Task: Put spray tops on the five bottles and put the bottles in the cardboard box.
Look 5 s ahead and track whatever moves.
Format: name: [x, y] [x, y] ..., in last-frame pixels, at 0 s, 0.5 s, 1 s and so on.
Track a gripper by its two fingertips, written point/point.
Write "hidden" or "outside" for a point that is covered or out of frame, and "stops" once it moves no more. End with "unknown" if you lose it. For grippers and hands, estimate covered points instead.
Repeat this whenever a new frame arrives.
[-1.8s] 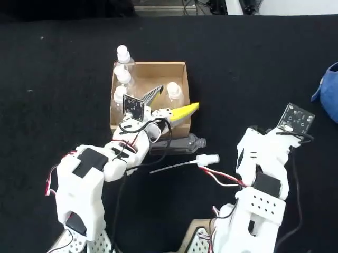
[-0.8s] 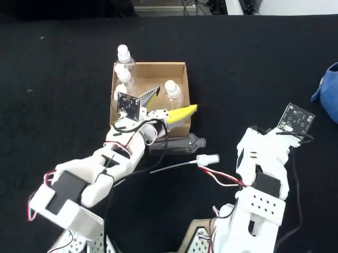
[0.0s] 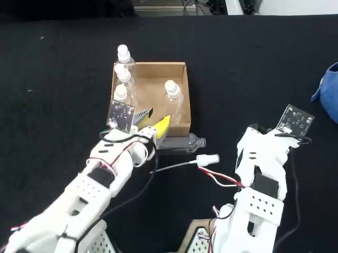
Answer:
left gripper: [153, 108]/[170, 115] [135, 133]/[151, 137] [104, 144]/[110, 145] [69, 142]/[74, 141] [64, 156]/[70, 155] [65, 160]/[71, 160] stops
right gripper: [253, 125]/[259, 128] [253, 127]/[259, 129] [213, 113]/[222, 113] [180, 115]/[192, 111] [162, 115]/[183, 108] [159, 113]/[182, 105] [158, 110]/[183, 102] [157, 108]/[183, 99] [159, 104]/[182, 97] [161, 100]/[181, 95] [162, 98]/[180, 93]

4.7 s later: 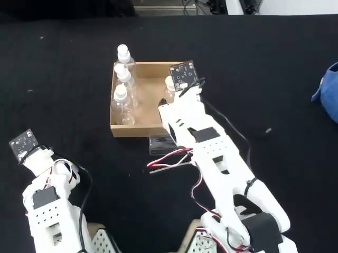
clear bottle with white spray top: [173, 99] [172, 99] [172, 98] [171, 97] [170, 93] [168, 90] [170, 85] [172, 80] [173, 76] stops
right gripper: [162, 99]/[181, 94] [162, 98]/[180, 93] [161, 98]/[180, 93] [161, 97]/[179, 92] [159, 95]/[178, 89] [157, 93]/[176, 87] [159, 87]/[178, 82] [161, 80]/[180, 76] [163, 77]/[182, 73] stops

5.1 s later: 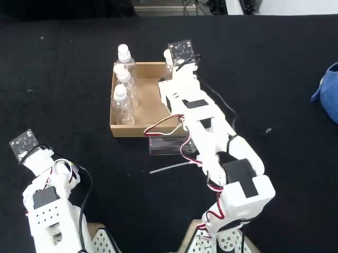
clear bottle without top: [176, 144] [176, 144] [176, 144] [176, 144] [176, 144] [176, 144] [176, 144] [165, 145] [141, 150] [129, 151] [129, 151]
right gripper: [162, 78]/[181, 73] [162, 78]/[183, 73] [162, 77]/[190, 72] [163, 80]/[200, 75] [169, 86]/[206, 82] [194, 102]/[229, 101] [215, 124]/[248, 126] [200, 136]/[232, 133] [171, 151]/[199, 139] [144, 159]/[167, 140] [136, 162]/[157, 140]

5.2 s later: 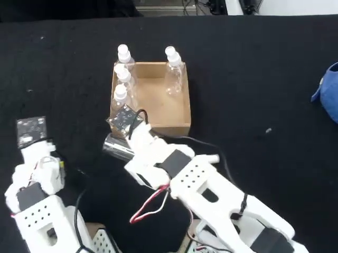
clear bottle without top: [129, 151] [128, 153] [126, 157] [127, 160] [177, 155] [227, 149] [268, 151] [279, 166] [275, 166] [278, 176] [278, 181]
left gripper: [57, 164]/[62, 164] [48, 169]/[54, 169] [49, 170]/[55, 170] [51, 171]/[56, 171] [56, 172]/[61, 172] [61, 173]/[67, 173] [68, 175]/[73, 175] [74, 178]/[79, 178] stops
right gripper: [132, 163]/[152, 140] [124, 164]/[141, 142] [122, 167]/[136, 147] [123, 169]/[134, 151] [171, 159]/[186, 149] [220, 149]/[238, 146] [259, 145]/[279, 150] [269, 154]/[287, 164] [268, 157]/[287, 165] [275, 164]/[290, 178] [281, 170]/[289, 187]

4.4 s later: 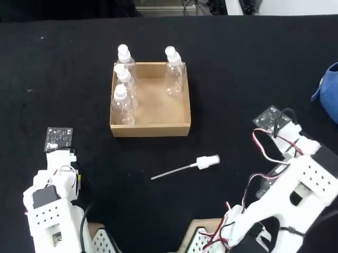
clear bottle without top: [278, 174] [278, 180] [280, 184] [278, 184] [282, 174] [285, 171] [285, 174] [278, 174] [249, 165] [206, 171] [203, 169]
white spray top with tube: [189, 166] [189, 166] [189, 166] [189, 166] [189, 166] [189, 166] [189, 166] [189, 166] [189, 166] [164, 185] [157, 192]
right gripper: [274, 163]/[290, 176] [279, 168]/[289, 184] [280, 172]/[286, 192] [276, 173]/[279, 193] [273, 176]/[288, 171] [275, 175]/[293, 166] [276, 179]/[293, 167] [271, 182]/[285, 167] [239, 168]/[258, 161] [197, 173]/[215, 165] [193, 171]/[211, 162]

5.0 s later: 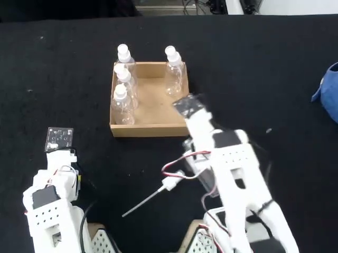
clear bottle without top: [203, 169] [220, 167] [237, 165] [250, 164] [252, 164] [254, 165] [253, 164] [246, 163] [243, 164] stops
white spray top with tube: [157, 192] [157, 192] [157, 192] [157, 192] [156, 192] [154, 191] [154, 191] hidden [88, 198] [86, 206] [86, 206]
left gripper: [74, 178]/[79, 178] [102, 178]/[110, 183] [130, 179]/[141, 187] [154, 179]/[166, 190] [159, 178]/[171, 188] [165, 177]/[175, 186] [154, 169]/[164, 177] [121, 163]/[131, 170] [100, 173]/[110, 179] [97, 181]/[108, 188] [97, 189]/[110, 198]
right gripper: [193, 171]/[211, 162] [210, 166]/[229, 162] [227, 161]/[247, 163] [242, 158]/[261, 164] [244, 158]/[263, 165] [246, 159]/[265, 165] [244, 158]/[264, 164] [237, 157]/[257, 162] [234, 158]/[254, 162] stops

